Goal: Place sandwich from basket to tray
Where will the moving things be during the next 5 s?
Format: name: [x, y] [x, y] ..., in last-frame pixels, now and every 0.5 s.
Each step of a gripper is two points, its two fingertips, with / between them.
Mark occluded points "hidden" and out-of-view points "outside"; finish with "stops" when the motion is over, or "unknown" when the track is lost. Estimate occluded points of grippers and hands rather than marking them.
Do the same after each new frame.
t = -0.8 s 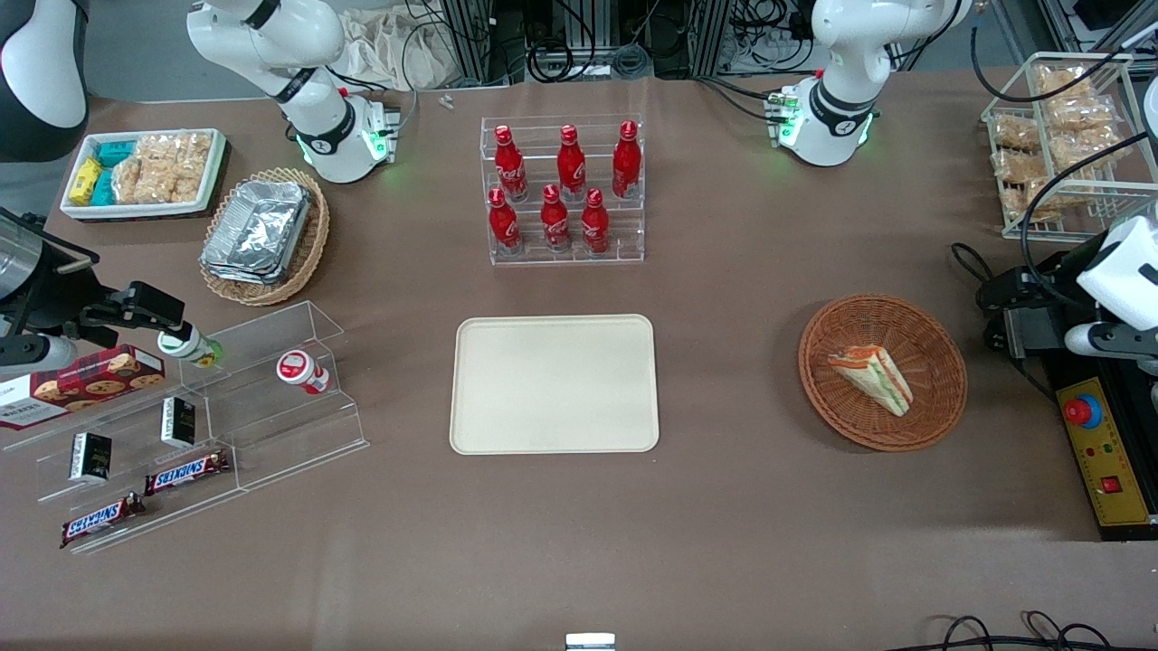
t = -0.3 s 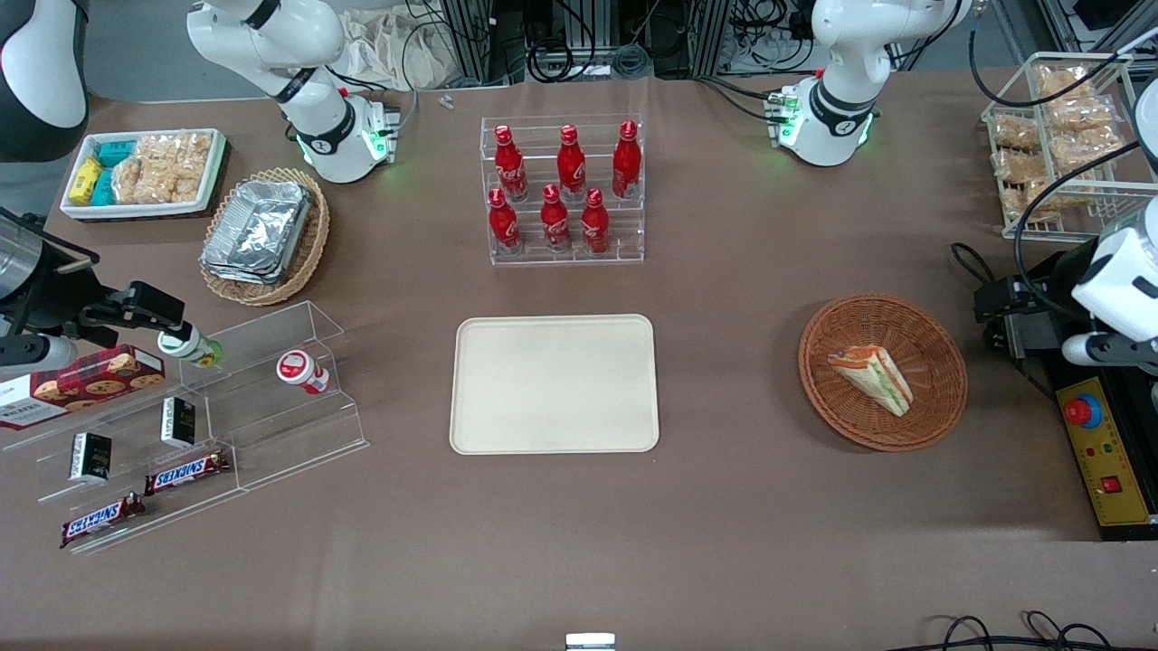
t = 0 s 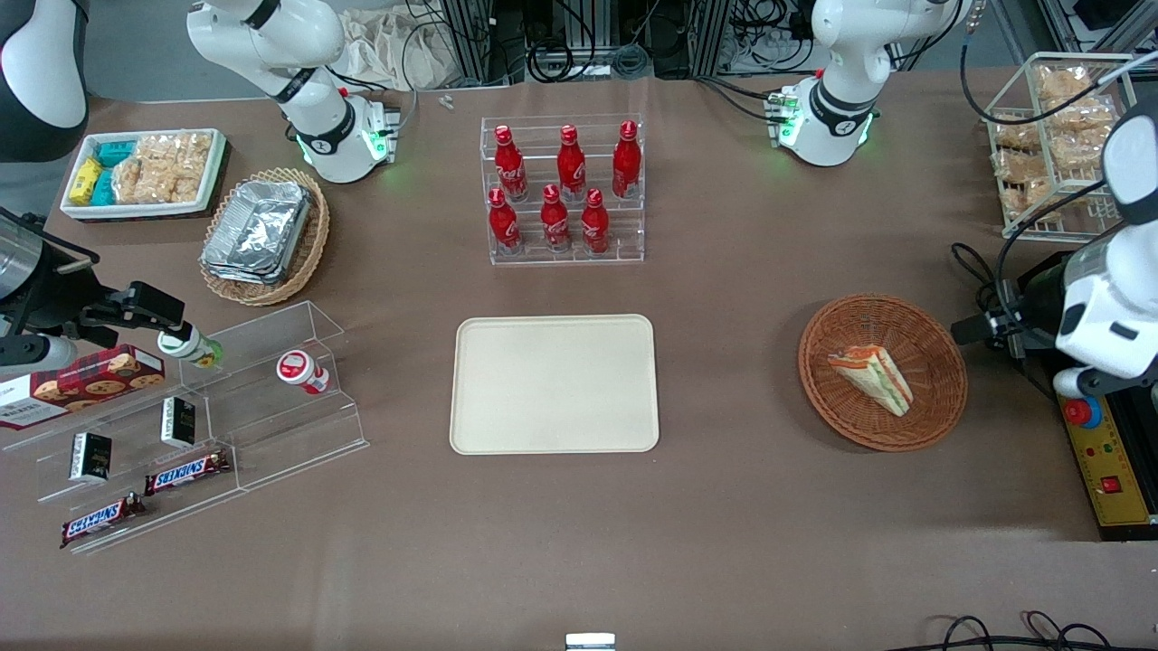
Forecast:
wrapped triangular sandwich: [874, 376] [874, 376] [874, 376] [874, 376] [874, 376] [876, 382] [909, 383] [875, 380] [767, 382] [659, 383] [628, 380]
gripper: [956, 341]/[1018, 322] [920, 378]/[962, 342] [879, 387]/[914, 351] [861, 388]/[895, 353] [853, 385]/[885, 352] [862, 378]/[873, 367] [894, 382]/[900, 375] [929, 369]/[936, 361] [786, 351]/[796, 347] [636, 356]/[645, 356] [619, 362]/[627, 362]

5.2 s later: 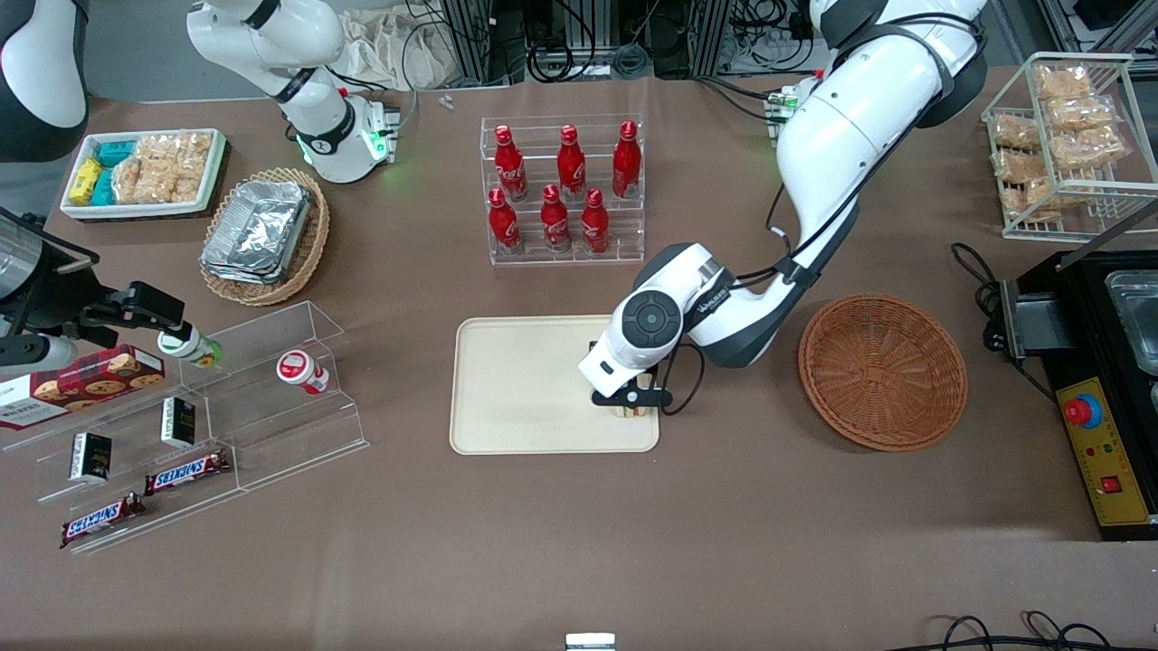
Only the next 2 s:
gripper: [618, 360]/[626, 360] [605, 361]/[638, 361] [671, 381]/[728, 372] [834, 385]/[897, 363] [939, 354]/[1007, 345]

